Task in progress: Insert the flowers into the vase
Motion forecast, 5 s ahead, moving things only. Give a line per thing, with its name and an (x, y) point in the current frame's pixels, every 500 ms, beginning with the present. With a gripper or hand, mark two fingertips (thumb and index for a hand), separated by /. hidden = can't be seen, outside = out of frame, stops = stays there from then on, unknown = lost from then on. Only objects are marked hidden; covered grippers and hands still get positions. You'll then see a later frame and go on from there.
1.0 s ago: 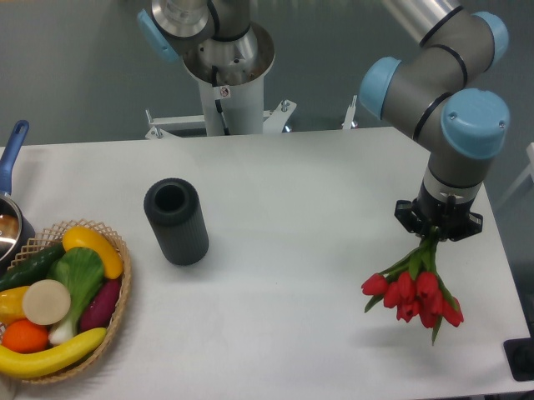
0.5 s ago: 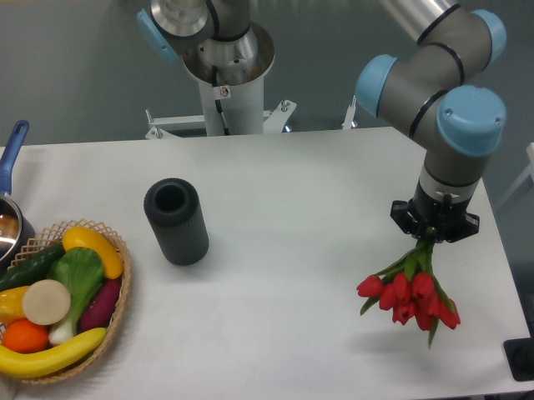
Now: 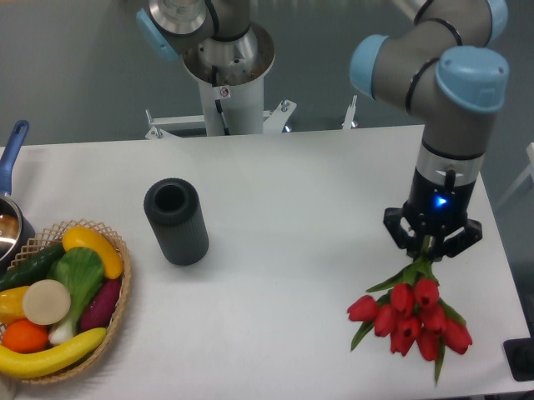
red tulip bouquet: (412, 309) (348, 322) (262, 265) (194, 192) (144, 139) (119, 113) (120, 123) (125, 137) (131, 150) (136, 164) (145, 177)
gripper: (423, 266)/(423, 266) (353, 291)/(353, 291) (272, 258)/(272, 258) (207, 204)/(207, 204) (153, 161)/(153, 161) (132, 142)/(130, 141) (135, 150)/(133, 148) (139, 162)/(137, 160) (146, 179)/(142, 173) (150, 187)/(142, 176) (160, 197)/(139, 170)

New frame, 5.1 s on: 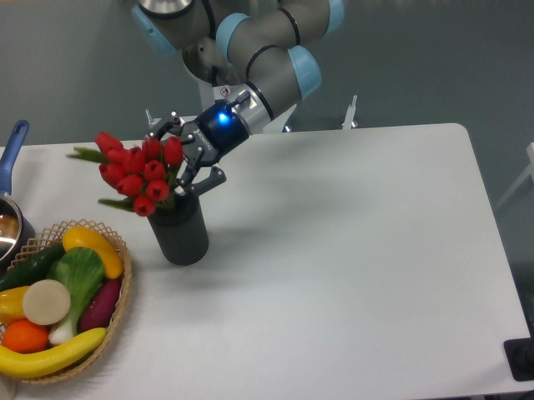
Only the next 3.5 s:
red tulip bouquet: (147, 180) (127, 173) (149, 174) (152, 176) (152, 174) (152, 173) (160, 197) (178, 251)
dark gray cylindrical vase: (176, 222) (171, 209) (174, 207) (171, 207) (171, 206) (171, 206) (178, 226) (194, 271)
human hand: outside outside outside outside outside (150, 310)/(185, 286) (151, 258)/(207, 240) (168, 286)/(220, 271)
gripper: (164, 199)/(138, 164) (171, 198)/(140, 157) (180, 196)/(147, 156) (198, 193)/(163, 158) (201, 192)/(166, 158) (211, 180)/(173, 149) (281, 159)/(236, 142) (375, 167)/(326, 157)

